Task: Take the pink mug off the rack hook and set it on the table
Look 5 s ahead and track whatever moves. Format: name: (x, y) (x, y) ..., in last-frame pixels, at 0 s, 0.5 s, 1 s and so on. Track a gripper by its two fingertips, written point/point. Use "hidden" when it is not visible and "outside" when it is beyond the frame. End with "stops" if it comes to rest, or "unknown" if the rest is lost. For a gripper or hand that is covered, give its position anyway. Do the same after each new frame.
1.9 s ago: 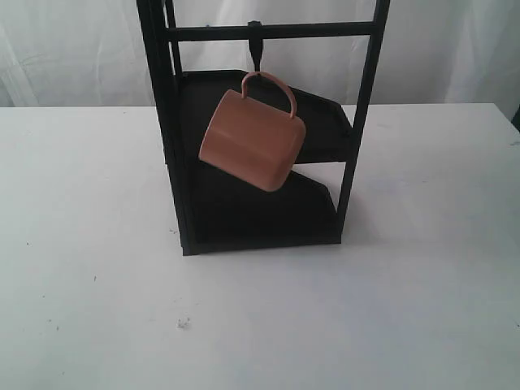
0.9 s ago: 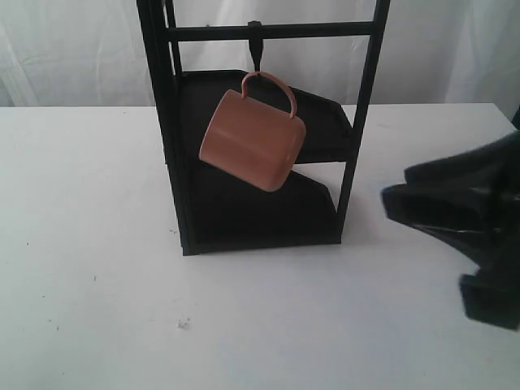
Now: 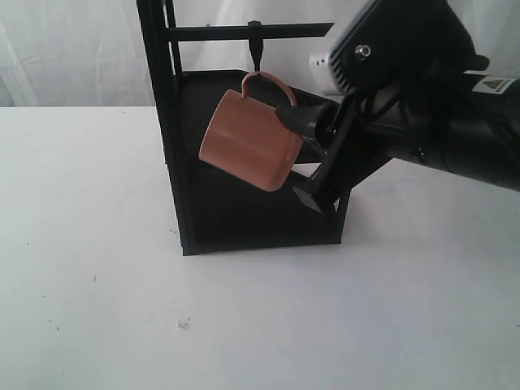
robot's right gripper: (282, 114)/(317, 75) (298, 79)/(341, 50) (317, 39)/(366, 3) (339, 96)/(384, 66) (272, 138)/(306, 97) (307, 100)/(345, 66) (294, 107)/(331, 77) (277, 105)/(313, 74) (274, 95)/(309, 65) (262, 103)/(295, 74) (266, 97)/(299, 69)

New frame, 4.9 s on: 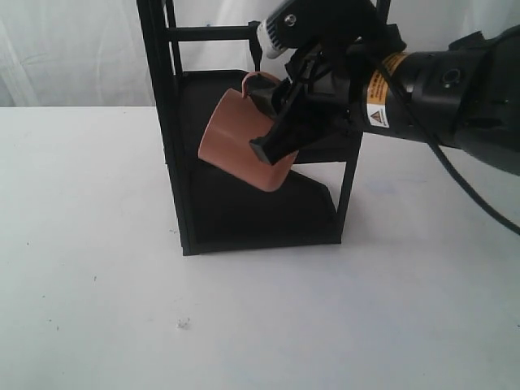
pink mug: (252, 136) (253, 136) (251, 136) (252, 136) (252, 136) (249, 133) (255, 127) (262, 120) (248, 133) (275, 149) (305, 206)
robot's right gripper: (258, 98)/(292, 69) (262, 89)/(296, 61) (260, 95)/(290, 68) (265, 89)/(295, 64) (262, 92)/(290, 67) (266, 84)/(271, 79) (272, 72)/(278, 67) (283, 69)/(289, 64) (258, 92)/(264, 86) (315, 58)/(324, 54) (338, 159)/(345, 154)

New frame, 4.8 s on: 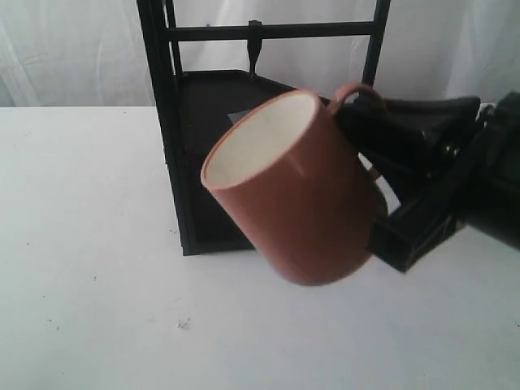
pink mug: (299, 184) (314, 237) (330, 290) (344, 279) (356, 251) (356, 209) (383, 195) (306, 241) (262, 259) (242, 268) (227, 285)
robot's right gripper: (346, 112)/(354, 108) (342, 180)/(349, 174) (376, 219)/(382, 215) (392, 223)/(398, 219) (401, 188)/(407, 185) (401, 157)/(409, 155) (432, 156)/(440, 154) (347, 196)/(354, 192) (296, 211)/(301, 207) (272, 218)/(277, 214) (255, 244)/(260, 240)

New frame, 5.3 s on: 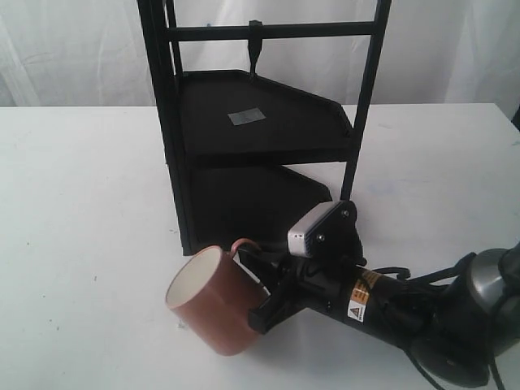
pink mug: (219, 298) (219, 318) (220, 301) (222, 285) (219, 272) stops
robot's right gripper: (245, 255)/(249, 251) (241, 270)/(245, 267) (250, 233)/(254, 230) (244, 230)/(248, 227) (239, 234)/(254, 221) (240, 231)/(255, 217) (263, 220)/(280, 210) (262, 210)/(284, 203) (273, 281)/(296, 266) (254, 255)/(280, 248) (230, 232)/(258, 229)

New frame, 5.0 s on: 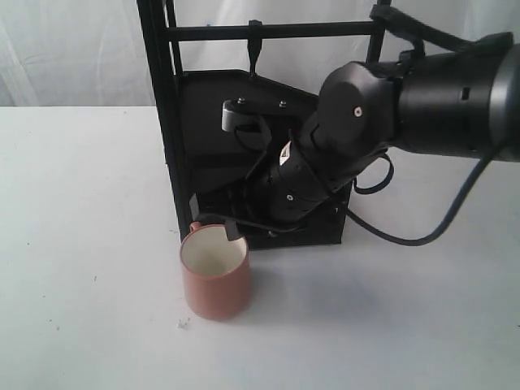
pink mug: (215, 271) (215, 271) (218, 276) (235, 293) (257, 308) (266, 314) stops
robot's right gripper: (230, 232)/(258, 229) (232, 246)/(260, 241) (240, 260)/(259, 256) (261, 270)/(268, 267) (290, 288)/(297, 283) (292, 294)/(300, 289) (281, 275)/(302, 261) (287, 203)/(313, 192) (397, 203)/(397, 203) (481, 293)/(481, 293) (481, 318)/(481, 318)

